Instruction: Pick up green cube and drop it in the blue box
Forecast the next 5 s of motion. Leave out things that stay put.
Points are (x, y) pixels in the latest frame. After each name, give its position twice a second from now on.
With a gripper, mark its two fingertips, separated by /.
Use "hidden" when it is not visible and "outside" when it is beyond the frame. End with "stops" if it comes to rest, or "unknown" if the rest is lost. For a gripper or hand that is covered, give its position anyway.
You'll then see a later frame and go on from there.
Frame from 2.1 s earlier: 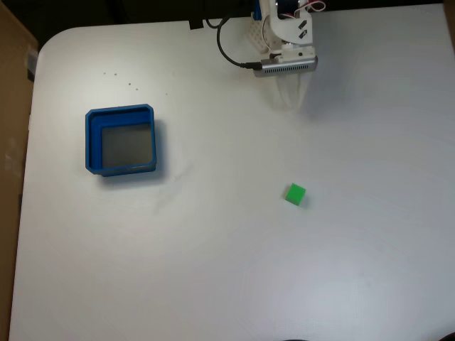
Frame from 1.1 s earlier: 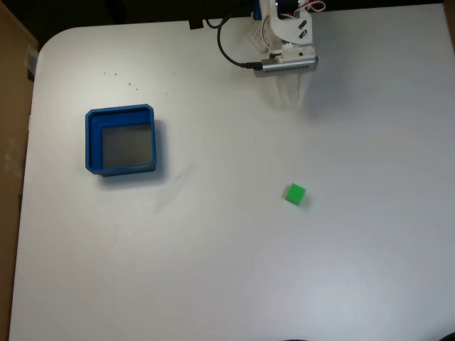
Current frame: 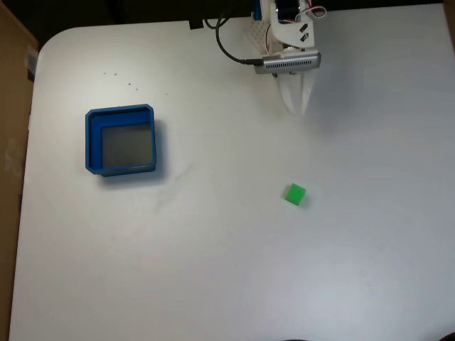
gripper: (300, 116)/(298, 116) (302, 116)/(300, 116) (304, 122)/(302, 122) (307, 136)/(305, 136) (311, 157)/(309, 157) (306, 174)/(304, 174) (302, 186)/(300, 186) (302, 187)/(300, 187) (299, 189)/(287, 188) (299, 189)/(276, 187) (298, 193)/(275, 191)

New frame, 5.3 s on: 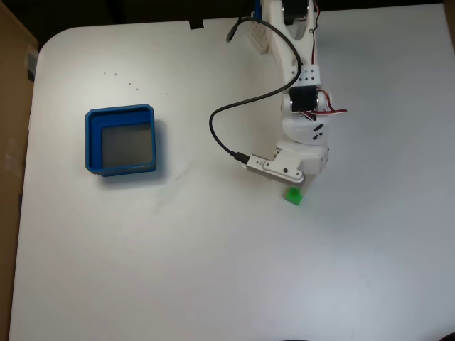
green cube: (296, 195) (296, 195) (296, 195) (296, 195) (296, 195) (296, 195) (298, 196) (298, 198) (291, 200) (281, 196) (223, 163)
gripper: (303, 196)/(279, 195) (308, 203)/(283, 202) (313, 202)/(288, 202) (313, 206)/(288, 206) (312, 206)/(288, 206) (312, 206)/(287, 206) (312, 206)/(289, 206) (309, 207)/(299, 206) (301, 207)/(291, 206) (290, 203)/(280, 202) (229, 167)/(218, 164)

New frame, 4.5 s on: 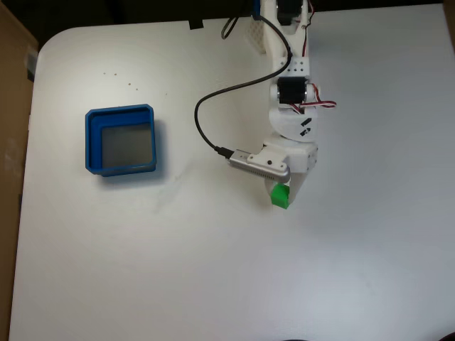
green cube: (281, 196) (223, 163) (169, 139) (115, 116) (119, 124) (115, 131) (113, 134) (115, 141) (112, 146) stops
gripper: (290, 203)/(280, 202) (229, 167)/(218, 164) (139, 127)/(131, 121) (112, 125)/(106, 118) (117, 132)/(111, 125) (111, 140)/(105, 133) (109, 142)/(103, 136) (109, 142)/(103, 135) (109, 143)/(96, 128) (111, 139)/(98, 124) (137, 98)/(124, 82)

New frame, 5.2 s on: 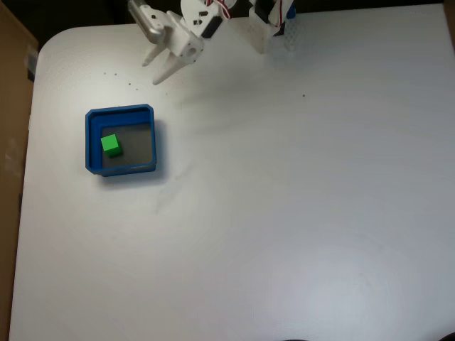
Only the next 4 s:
gripper: (152, 82)/(140, 70) (178, 63)/(175, 60) (188, 66)/(186, 64) (191, 71)/(189, 69) (215, 92)/(212, 91) (270, 110)/(267, 110) (298, 110)/(295, 110) (307, 108)/(304, 109) (307, 108)/(304, 109)

